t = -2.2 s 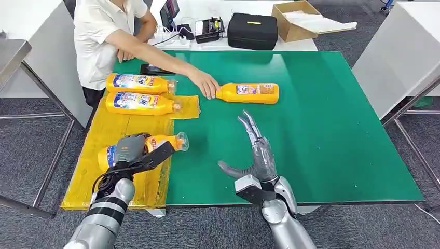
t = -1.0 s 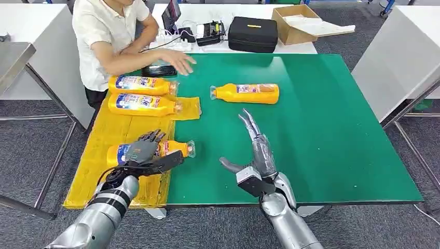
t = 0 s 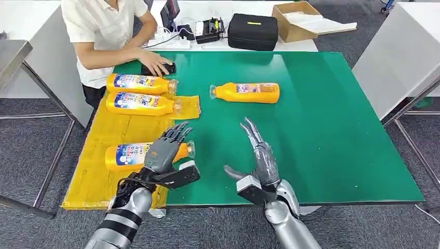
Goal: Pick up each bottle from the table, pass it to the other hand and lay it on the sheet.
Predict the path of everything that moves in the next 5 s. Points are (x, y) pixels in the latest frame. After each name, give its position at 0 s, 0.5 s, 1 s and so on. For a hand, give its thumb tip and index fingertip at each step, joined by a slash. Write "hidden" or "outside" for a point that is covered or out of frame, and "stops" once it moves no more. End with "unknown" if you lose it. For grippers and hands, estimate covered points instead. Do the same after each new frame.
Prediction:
orange detergent bottle: (147, 155) (147, 155) (147, 155) (147, 155) (142, 143) (137, 131) (133, 121) stops
orange detergent bottle: (247, 94) (252, 96) (263, 138) (261, 138) (261, 138) (261, 138) (260, 138) (258, 137) (256, 135) (245, 131) (215, 131)
left robot hand: (194, 164)/(192, 127) (205, 162)/(192, 118) (214, 180)/(197, 133) (213, 182)/(198, 136) (215, 184)/(201, 137) (218, 185)/(204, 138) (220, 187)/(205, 140) (221, 189)/(207, 143) (222, 187)/(208, 143) (213, 177)/(195, 141) (195, 166)/(175, 143)
right robot hand: (224, 167)/(241, 123) (240, 162)/(249, 124) (275, 159)/(287, 125) (274, 155)/(288, 129) (273, 153)/(286, 125) (272, 151)/(283, 122) (272, 151)/(280, 123) (272, 149)/(278, 126) (271, 148)/(277, 125) (259, 150)/(266, 125) (224, 155)/(233, 125)
human hand (person's right) on the left: (172, 63)/(168, 74) (228, 96)/(222, 105) (236, 135)/(228, 142) (237, 129)/(232, 136) (188, 124)/(182, 137) (147, 117)/(141, 134) (142, 91)/(141, 105) (150, 42)/(154, 50) (133, 30)/(138, 38) (130, 35)/(134, 42) (151, 37)/(154, 47)

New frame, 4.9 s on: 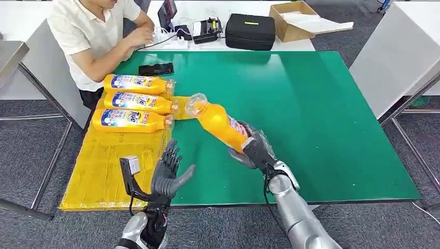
orange detergent bottle: (223, 128) (181, 143) (178, 150) (176, 155) (179, 154) (181, 153) (163, 150) (145, 153) (140, 155) (148, 148) (155, 151)
left robot hand: (195, 166)/(176, 142) (197, 165)/(172, 143) (194, 163)/(171, 135) (192, 161)/(171, 129) (195, 162)/(174, 132) (198, 163)/(176, 135) (180, 161)/(167, 133) (162, 161)/(157, 136) (157, 162)/(157, 138) (177, 152)/(169, 129) (190, 151)/(178, 127)
right robot hand: (230, 151)/(240, 122) (201, 171)/(205, 136) (194, 177)/(199, 144) (190, 183)/(196, 149) (196, 184)/(204, 147) (202, 184)/(211, 145) (225, 170)/(242, 131) (237, 155)/(260, 118) (232, 153)/(255, 115) stops
human hand (person's right) on the left: (148, 30)/(152, 40) (165, 65)/(162, 74) (159, 53)/(160, 62) (156, 46)/(159, 55) (160, 53)/(161, 62) (165, 61)/(163, 70) (158, 45)/(159, 54) (136, 31)/(141, 38) (128, 29)/(133, 35) (133, 28)/(138, 34) (132, 27)/(137, 33)
human hand (person's left) on the right: (122, 51)/(124, 61) (111, 53)/(113, 61) (111, 53)/(113, 61) (111, 52)/(113, 61) (111, 52)/(113, 61) (111, 52)/(113, 61) (111, 52)/(114, 60) (114, 51)/(116, 59) (119, 51)/(120, 60) (125, 53)/(124, 63) (124, 52)/(123, 61)

